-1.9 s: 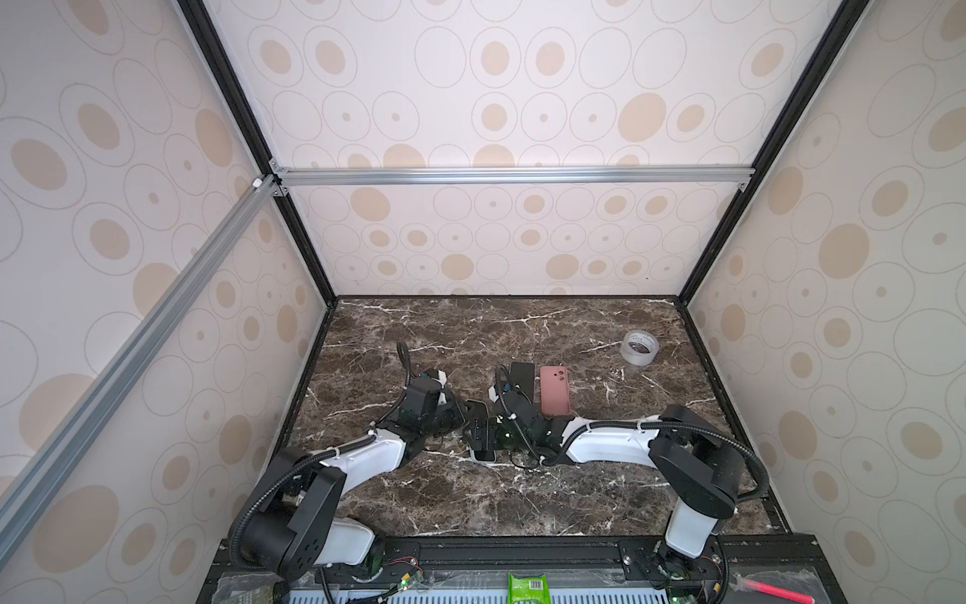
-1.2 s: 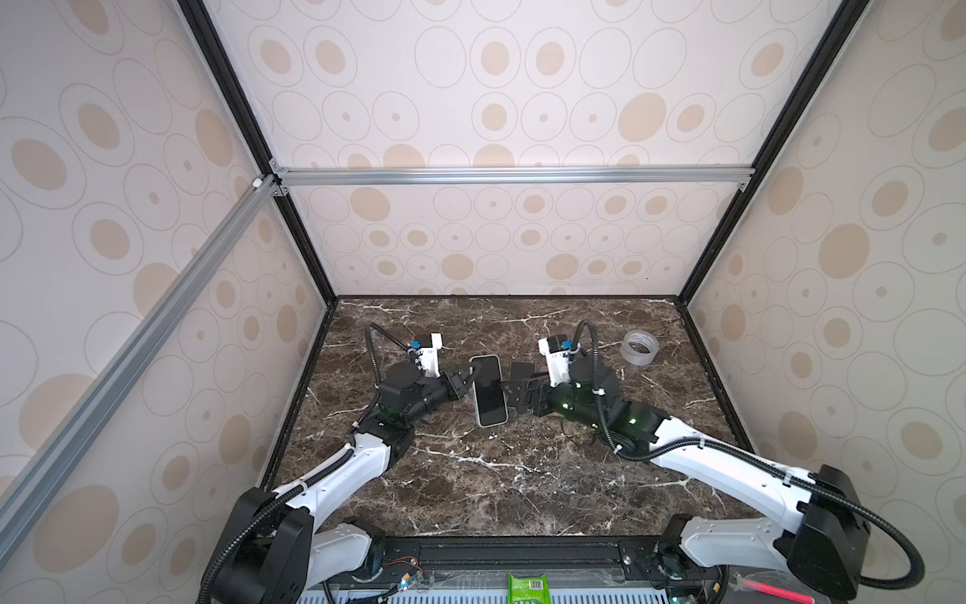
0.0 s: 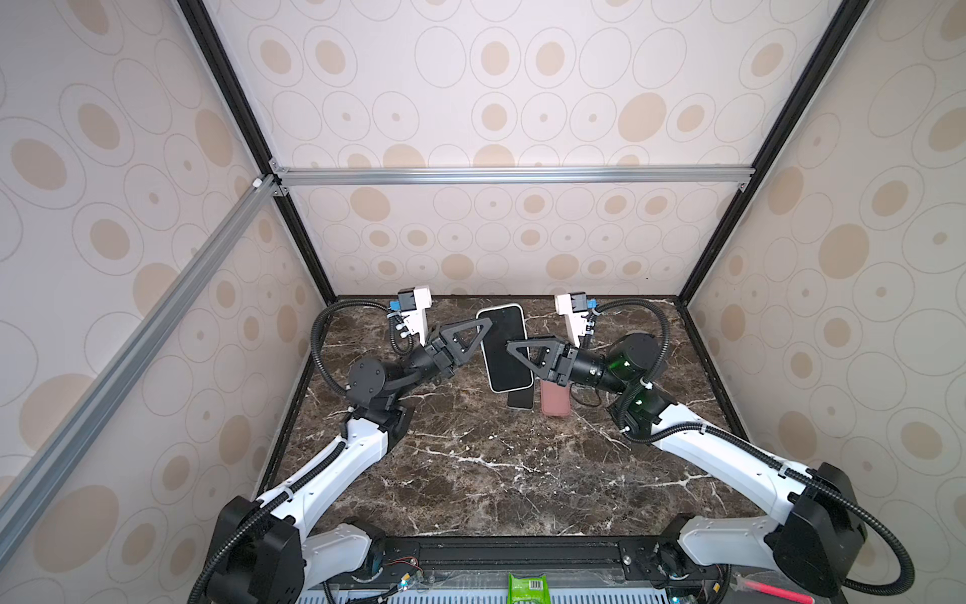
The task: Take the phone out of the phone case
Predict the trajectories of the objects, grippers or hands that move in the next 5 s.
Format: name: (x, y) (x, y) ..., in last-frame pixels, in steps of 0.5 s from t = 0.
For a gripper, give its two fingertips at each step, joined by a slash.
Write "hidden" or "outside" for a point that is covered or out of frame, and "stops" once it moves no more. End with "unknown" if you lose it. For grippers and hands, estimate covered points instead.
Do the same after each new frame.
phone in light-blue case: (506, 347) (506, 346) (512, 328) (512, 329) (513, 331) (513, 326) (513, 312) (515, 300) (519, 305) (517, 303) (515, 298)
robot's left gripper: (491, 319)/(491, 321) (495, 322)/(495, 330) (509, 340)/(509, 344) (510, 343)/(510, 345) (511, 345)/(511, 347) (511, 339)/(511, 341) (513, 324)/(513, 327) (516, 314)/(516, 316) (520, 309)/(520, 311) (520, 319)/(520, 319) (509, 299)/(510, 301)
robot's right gripper: (510, 344)/(509, 341) (511, 336)/(511, 336) (517, 318)/(517, 318) (532, 294)/(532, 287) (526, 288)/(525, 284) (524, 279)/(523, 278) (522, 266)/(521, 267) (523, 255)/(522, 256) (504, 262)/(502, 263) (520, 291)/(520, 292) (548, 305)/(554, 304)

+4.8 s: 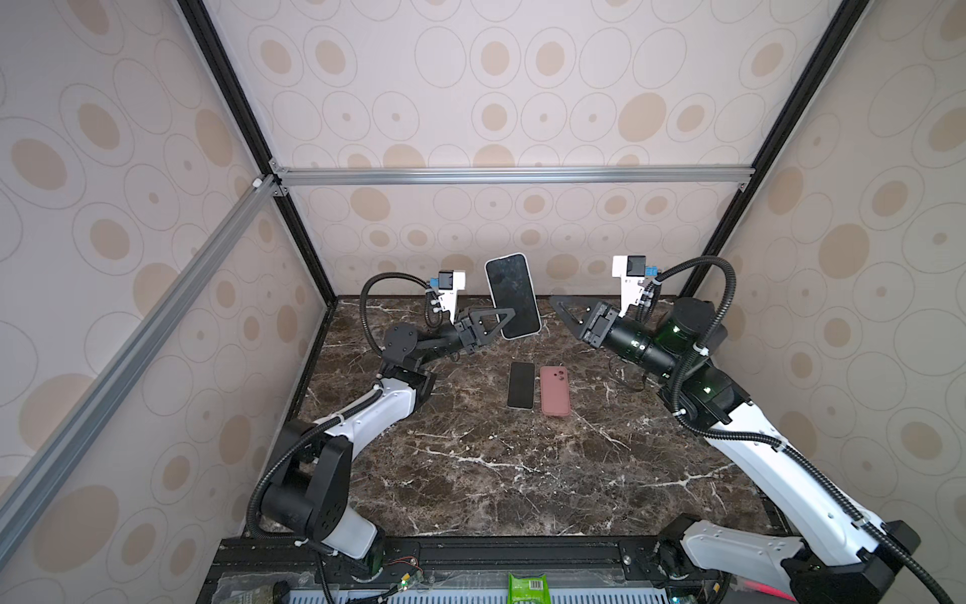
phone in light-blue case: (513, 296) (518, 301) (522, 305) (525, 310) (526, 313) (527, 310) (529, 305) (531, 302) (532, 302) (543, 307) (543, 299)
robot's left gripper: (512, 309)/(512, 311) (508, 291)/(508, 293) (512, 301)/(512, 304) (525, 328)/(524, 331) (526, 329)/(525, 333) (526, 328)/(525, 331) (530, 323)/(529, 326) (532, 319)/(531, 323) (535, 321)/(533, 324) (543, 323)/(541, 327) (539, 310)/(538, 314)
robot's right gripper: (553, 295)/(558, 296) (544, 313)/(546, 307) (544, 304)/(545, 300) (552, 263)/(550, 260) (549, 269)/(547, 267) (546, 267)/(545, 267) (548, 263)/(547, 263) (548, 258)/(546, 258) (551, 259)/(550, 260) (516, 312)/(516, 312) (583, 306)/(589, 309)

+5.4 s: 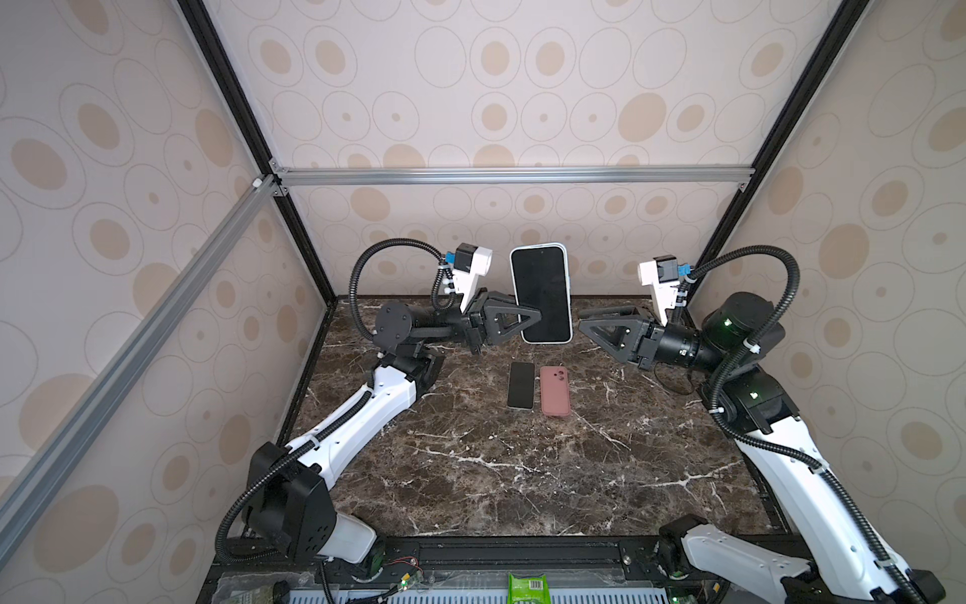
phone in light-blue case: (542, 293) (546, 299) (546, 302) (540, 296) (522, 280) (508, 267) stops
robot's left gripper: (540, 310)/(539, 314) (542, 316)/(541, 319) (542, 318)/(541, 321) (540, 314)/(539, 316) (528, 306)/(526, 310) (523, 290)/(520, 295) stops
robot's right gripper: (579, 322)/(579, 313) (571, 341)/(568, 332) (566, 345)/(564, 339) (565, 337)/(564, 335) (554, 324)/(552, 322) (551, 304)/(549, 303) (548, 301)/(546, 300) stops

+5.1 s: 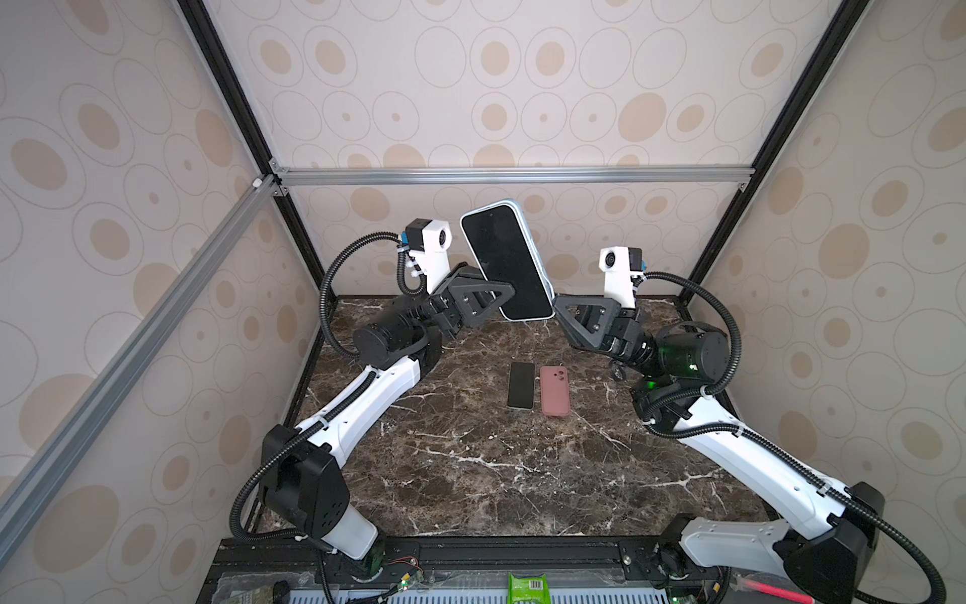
phone in light-blue case: (509, 260) (512, 261) (524, 275) (538, 285) (553, 288) stops
robot's left gripper: (522, 289)/(519, 294) (522, 287)/(520, 291) (528, 292)/(526, 296) (539, 300)/(538, 304) (555, 302)/(555, 305) stops
robot's right gripper: (543, 303)/(540, 303) (546, 301)/(544, 300) (548, 313)/(547, 312) (551, 331)/(550, 329) (553, 338)/(553, 328) (554, 339)/(554, 333) (555, 339)/(556, 336) (559, 344)/(561, 334) (558, 347)/(559, 342) (555, 342)/(556, 336) (555, 344)/(556, 332)

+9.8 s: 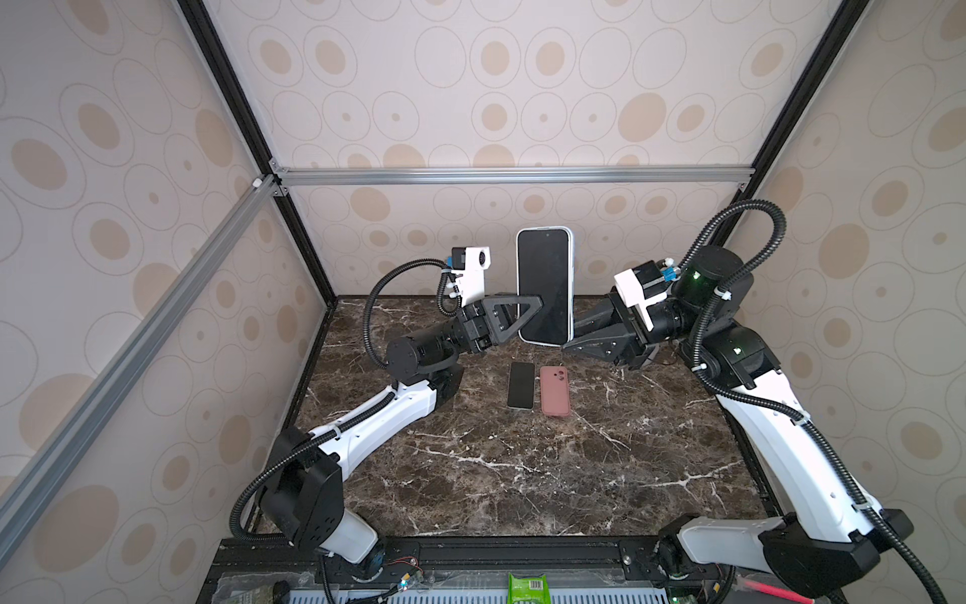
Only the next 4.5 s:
phone in light-blue case: (545, 287) (535, 277) (530, 261) (526, 251) (533, 263) (552, 299) (548, 305) stops
robot's left gripper: (552, 307)/(550, 308) (547, 301)/(543, 302) (543, 285)/(540, 286) (537, 272)/(533, 272) (538, 269)/(535, 269) (548, 315)/(547, 315) (543, 319)/(544, 321) (547, 326)/(547, 328) stops
robot's right gripper: (559, 344)/(556, 334) (554, 338)/(550, 328) (551, 317)/(549, 309) (549, 296)/(549, 291) (557, 279)/(557, 275) (587, 304)/(600, 288) (589, 272)/(598, 270) (577, 267)/(578, 268) (571, 264)/(571, 264) (570, 264)/(570, 264)

